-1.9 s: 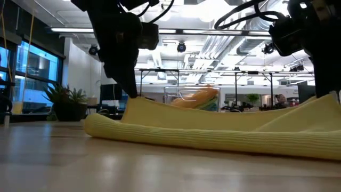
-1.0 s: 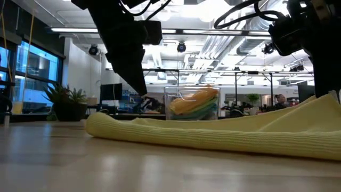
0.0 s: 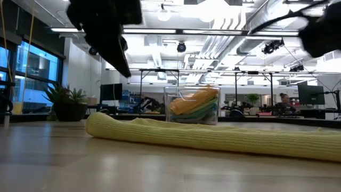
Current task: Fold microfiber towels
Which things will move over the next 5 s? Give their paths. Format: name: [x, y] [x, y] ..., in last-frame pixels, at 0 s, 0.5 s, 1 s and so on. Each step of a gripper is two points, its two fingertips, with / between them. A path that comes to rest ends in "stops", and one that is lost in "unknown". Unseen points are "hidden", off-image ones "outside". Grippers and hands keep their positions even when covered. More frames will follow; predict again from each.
yellow microfiber towel: [225, 139] [225, 139] [225, 139] [225, 139] [240, 136] [270, 131] [282, 124] [281, 115] [264, 117] [259, 119] [257, 122]
robot's left gripper: [128, 71]/[126, 68] [114, 53]/[112, 42] [105, 69]/[103, 62] [105, 70]/[103, 64] [105, 70]/[104, 63] [105, 70]/[106, 63] [106, 70]/[107, 63] [107, 70]/[108, 63] [109, 69]/[110, 62] [111, 67]/[112, 59] [111, 67]/[113, 59]
robot's right gripper: outside [339, 96]/outside [307, 130]/outside [310, 154]/[333, 161] [326, 157]/[327, 158] outside [335, 93]/[335, 93] [271, 80]/[271, 80] [234, 80]/[234, 80] [226, 90]/[226, 90] [219, 86]/[224, 91]

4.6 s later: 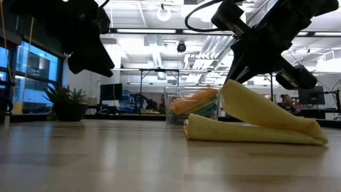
yellow microfiber towel: [258, 119] [257, 123] [256, 126] [255, 129] [255, 129] [255, 129] [254, 129] [244, 127] [245, 106] [249, 81] [229, 84]
robot's left gripper: [111, 67]/[112, 59] [111, 67]/[113, 59] [111, 67]/[113, 59] [134, 58]/[136, 48] [137, 44]/[137, 24] [123, 62]/[125, 45] [120, 86]/[120, 70] [120, 87]/[120, 73] [118, 21]/outside [111, 4]/outside outside
robot's right gripper: [226, 90]/[226, 90] [213, 82]/[222, 91] [236, 72]/[256, 88] [314, 99]/outside [296, 101]/[321, 117] [274, 106]/[298, 122] [254, 121]/[281, 139] [252, 138]/[267, 147] [259, 134]/[260, 134] [249, 57]/[249, 57] [222, 23]/[222, 23]

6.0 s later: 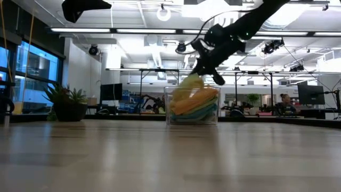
robot's left gripper: outside outside outside outside outside outside outside outside [82, 11]/[82, 11] [85, 34]/[85, 34] [86, 36]/[86, 36]
robot's right gripper: [187, 75]/[187, 75] [199, 87]/[199, 87] [197, 87]/[201, 90] [217, 73]/[225, 76] [218, 21]/[221, 35] outside/[224, 8] outside outside outside/[223, 1] [228, 6]/[228, 11] [264, 17]/[264, 17]

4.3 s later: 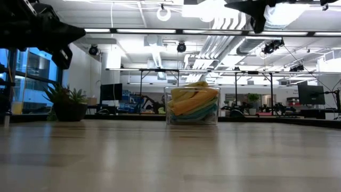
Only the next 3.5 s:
robot's left gripper: [83, 25]/[83, 25] [86, 36]/[86, 36] stops
robot's right gripper: outside/[223, 3] [245, 16]/[244, 17] [276, 26]/[276, 26] [277, 34]/[277, 34] [277, 44]/[277, 44] stops

